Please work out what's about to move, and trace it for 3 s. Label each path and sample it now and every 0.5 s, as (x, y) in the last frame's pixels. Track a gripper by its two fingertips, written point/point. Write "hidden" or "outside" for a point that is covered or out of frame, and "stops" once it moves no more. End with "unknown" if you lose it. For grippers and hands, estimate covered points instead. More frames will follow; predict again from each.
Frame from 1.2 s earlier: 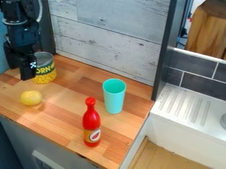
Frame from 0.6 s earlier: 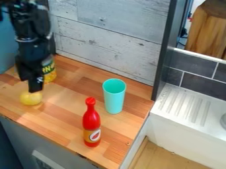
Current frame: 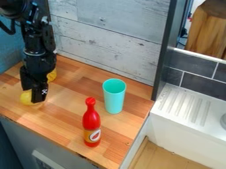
yellow toy potato: (31, 98) (34, 98) (49, 96) (65, 94) (75, 94) (76, 95) (78, 97)
black robot gripper: (37, 102)/(28, 89) (40, 109)/(30, 97) (57, 106)/(45, 96) (74, 102)/(59, 95) (84, 96)/(67, 92) (83, 88)/(65, 86) (82, 80)/(63, 80)

